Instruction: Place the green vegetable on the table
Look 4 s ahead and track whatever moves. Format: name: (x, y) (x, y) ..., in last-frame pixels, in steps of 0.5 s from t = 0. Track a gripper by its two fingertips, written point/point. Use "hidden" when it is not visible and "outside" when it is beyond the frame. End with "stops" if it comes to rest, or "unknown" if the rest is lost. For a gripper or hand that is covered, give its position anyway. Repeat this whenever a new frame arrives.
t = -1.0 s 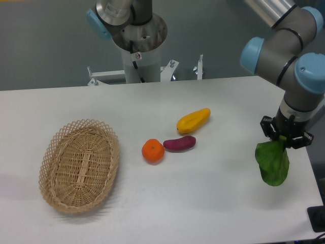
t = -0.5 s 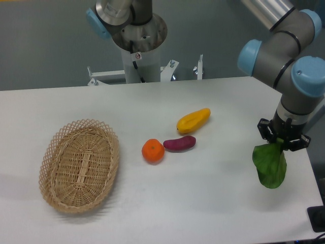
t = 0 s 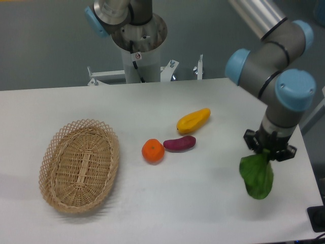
green bok choy: (257, 174) (228, 193) (197, 212) (171, 217) (156, 217) stops
gripper: (263, 157)/(263, 157) (235, 178)/(235, 178) (205, 195)/(205, 195) (179, 203)/(175, 201) (178, 202)/(152, 188) (191, 198)/(164, 184) (246, 185)/(216, 171) (289, 163)/(259, 149) (304, 155)/(274, 141)

